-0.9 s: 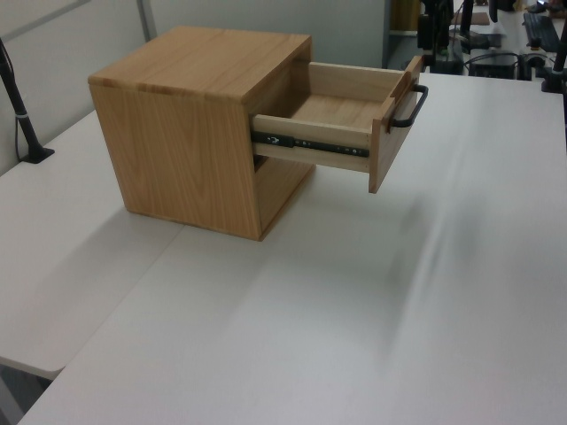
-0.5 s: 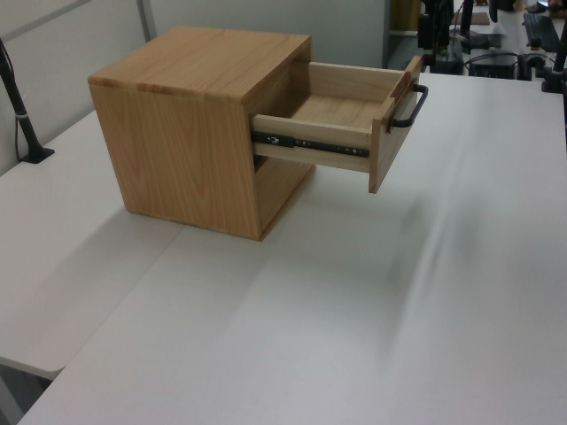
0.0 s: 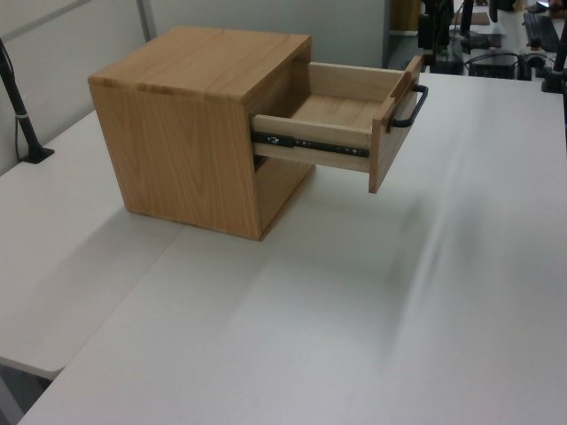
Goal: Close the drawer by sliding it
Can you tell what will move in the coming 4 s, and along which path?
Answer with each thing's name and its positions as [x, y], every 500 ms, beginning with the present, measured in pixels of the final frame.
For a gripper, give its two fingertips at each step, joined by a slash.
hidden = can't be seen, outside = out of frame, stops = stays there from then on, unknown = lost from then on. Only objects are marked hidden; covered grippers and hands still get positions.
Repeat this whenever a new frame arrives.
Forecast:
wooden drawer with black handle: [342, 120] [342, 120] [340, 119] [324, 118] [286, 113] [250, 109] [236, 107] stops
gripper: [444, 46]/[431, 65] [455, 65]/[449, 80] [449, 103]/[449, 105] [408, 114]/[407, 116] [362, 102]/[361, 104] [324, 106]/[323, 108] [303, 101]/[301, 102] [330, 89]/[327, 93] [410, 53]/[398, 71]

